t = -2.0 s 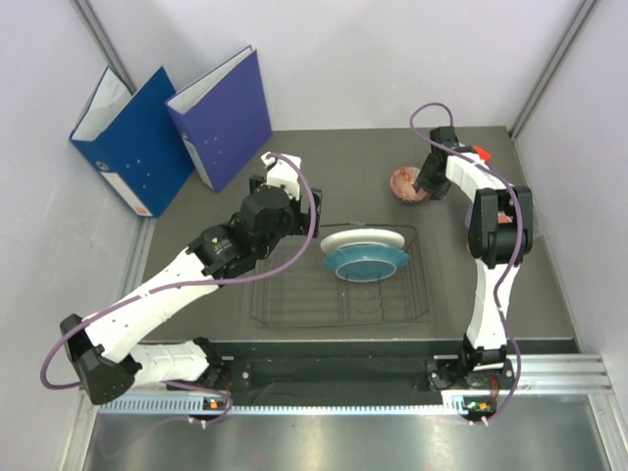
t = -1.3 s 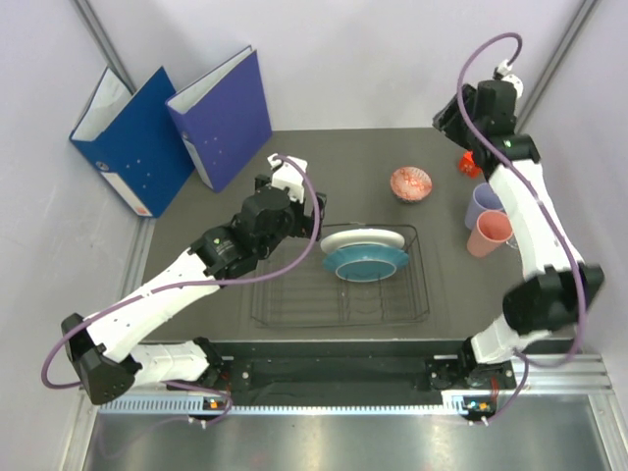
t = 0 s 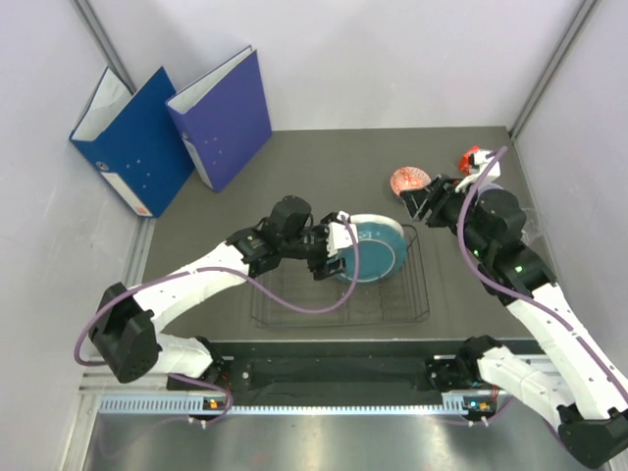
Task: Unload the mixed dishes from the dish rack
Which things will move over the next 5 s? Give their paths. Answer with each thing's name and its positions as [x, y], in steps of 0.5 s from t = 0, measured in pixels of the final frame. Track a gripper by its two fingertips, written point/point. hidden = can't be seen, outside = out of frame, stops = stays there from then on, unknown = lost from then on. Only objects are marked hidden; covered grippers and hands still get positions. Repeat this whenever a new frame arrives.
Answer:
teal scalloped plate: [367, 252] [365, 252] [365, 252] [365, 252] [365, 252] [365, 256] [366, 262] [365, 264] [362, 266] [361, 255] [366, 232]
robot's left gripper: [343, 242]/[346, 270] [342, 231]/[347, 260] [332, 216]/[340, 243] [339, 220]/[346, 245] [342, 233]/[347, 256] [346, 239]/[348, 251] [353, 255]/[354, 265] [357, 268]/[357, 271] [355, 266]/[356, 271] [353, 261]/[353, 266] [357, 232]/[358, 238]
robot's right gripper: [403, 192]/[420, 192] [399, 195]/[416, 195] [400, 195]/[416, 195] [399, 197]/[416, 197] [398, 199]/[414, 199] [397, 203]/[413, 203] [396, 208]/[412, 208] [395, 209]/[412, 209] [395, 208]/[411, 209] [395, 209]/[410, 209] [406, 196]/[422, 196]

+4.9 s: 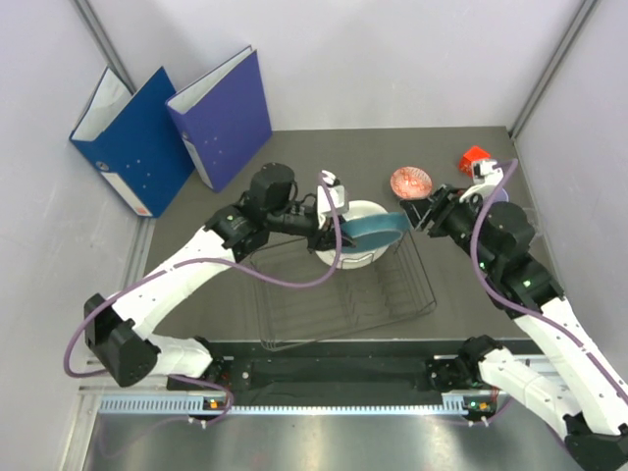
teal scalloped plate: [365, 233] [367, 229] [359, 235] [354, 231] [352, 225] [352, 221] [353, 220] [352, 220] [349, 223] [346, 219] [339, 180]
robot's left gripper: [357, 237]/[358, 243] [356, 235]/[357, 242] [356, 254]/[356, 260] [349, 241]/[348, 245] [351, 240]/[351, 245] [349, 240]/[349, 244] [349, 238]/[349, 243] [349, 239]/[349, 243] [347, 243]/[347, 247] [341, 222]/[348, 248] [305, 175]/[336, 201]
robot's right gripper: [403, 200]/[418, 200] [424, 185]/[439, 186] [423, 170]/[440, 174] [402, 209]/[424, 209] [377, 213]/[391, 213] [375, 209]/[378, 210] [370, 209]/[379, 210] [383, 209]/[389, 209] [382, 214]/[382, 214] [376, 213]/[377, 213] [382, 175]/[383, 175]

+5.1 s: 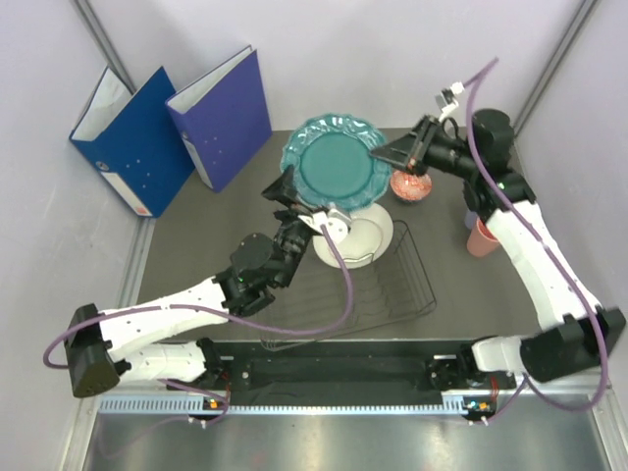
teal scalloped plate: [337, 163] [347, 155] [335, 141] [336, 157] [335, 171] [334, 175] [339, 181] [346, 180] stops
robot's left gripper: [291, 165]/[327, 189] [202, 170]/[247, 161] [216, 176]/[259, 169] [233, 181]/[274, 178] [238, 186]/[279, 183] [241, 189]/[281, 187] [245, 192]/[285, 192] [270, 182]/[308, 192] [285, 165]/[314, 183] [329, 196]/[341, 218] [337, 211]/[344, 226]
robot's right gripper: [375, 152]/[375, 152] [374, 141]/[374, 141] [361, 130]/[361, 130] [359, 144]/[360, 145] [357, 160]/[358, 161] [358, 161]/[362, 165] [372, 147]/[380, 156] [375, 112]/[380, 122] [386, 154]/[391, 151] [380, 189]/[388, 187] [378, 198]/[386, 197]

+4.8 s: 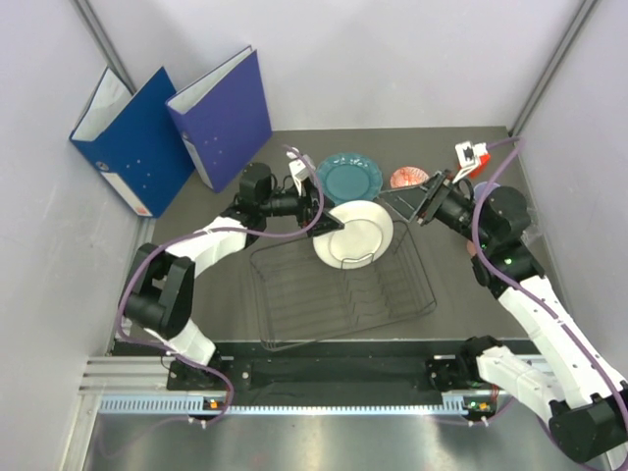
white watermelon-pattern plate: [353, 235] [354, 237] [356, 241] [355, 239] [358, 218] [364, 206] [356, 215] [348, 196] [353, 197] [359, 205] [364, 211]
robot's left gripper: [335, 205]/[344, 224] [346, 223]/[350, 235] [352, 238]/[352, 240] [352, 237]/[353, 239] [359, 214]/[359, 216] [358, 199]/[359, 202] [354, 234]/[355, 237] [354, 220]/[355, 222] [359, 223]/[360, 225] [363, 229]/[363, 231] [368, 235]/[368, 238]
robot's right gripper: [380, 192]/[387, 190] [377, 203]/[385, 202] [377, 206]/[386, 205] [377, 206]/[386, 205] [381, 207]/[389, 205] [409, 188]/[416, 187] [409, 182]/[420, 189] [397, 196]/[410, 203] [409, 189]/[423, 195] [400, 183]/[415, 189] [387, 194]/[399, 198]

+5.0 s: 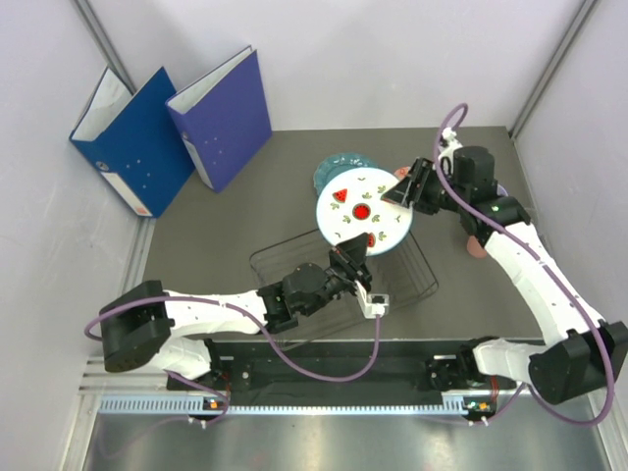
white watermelon-pattern plate: [364, 212] [365, 209] [362, 205] [360, 203] [358, 203] [357, 203] [360, 205] [356, 168] [346, 153] [340, 143] [343, 157]
robot's left gripper: [368, 236]/[368, 238] [369, 233]/[369, 236] [369, 231]/[370, 233] [364, 225]/[365, 228] [364, 226]/[365, 229] [364, 227]/[365, 229] [359, 208]/[368, 233] [326, 175]/[353, 195] [233, 165]/[275, 160] [232, 186]/[270, 176] [238, 193]/[275, 184]
robot's right gripper: [386, 196]/[397, 199] [389, 193]/[390, 193] [387, 192]/[392, 193] [385, 216]/[395, 218] [386, 207]/[394, 209] [386, 201]/[387, 201] [388, 202]/[389, 202] [388, 169]/[388, 170] [371, 153]/[371, 154] [360, 146]/[361, 147] [364, 158]/[364, 159]

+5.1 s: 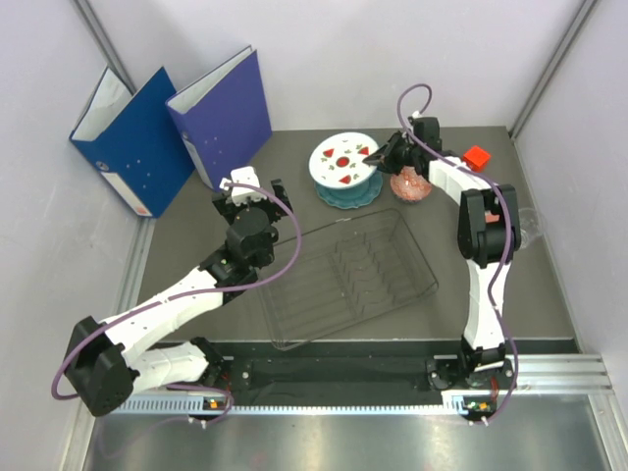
white watermelon-pattern plate: [344, 160] [346, 169] [346, 172] [348, 175] [352, 175] [352, 174] [345, 173] [338, 174] [332, 168] [333, 172] [340, 177]
robot's left gripper: [239, 194]/[276, 185] [242, 196]/[279, 188] [245, 198]/[281, 190] [246, 199]/[283, 192] [249, 201]/[285, 194] [251, 201]/[287, 195] [253, 202]/[289, 196] [255, 202]/[290, 196] stops
robot's right gripper: [364, 163]/[365, 163] [366, 171]/[366, 172] [364, 173]/[365, 173] [363, 173]/[369, 179] [366, 173]/[375, 179] [371, 174]/[373, 175] [368, 171]/[369, 172] [357, 173]/[358, 174] [353, 170]/[354, 171] [354, 176]/[355, 176] [353, 175]/[363, 183]

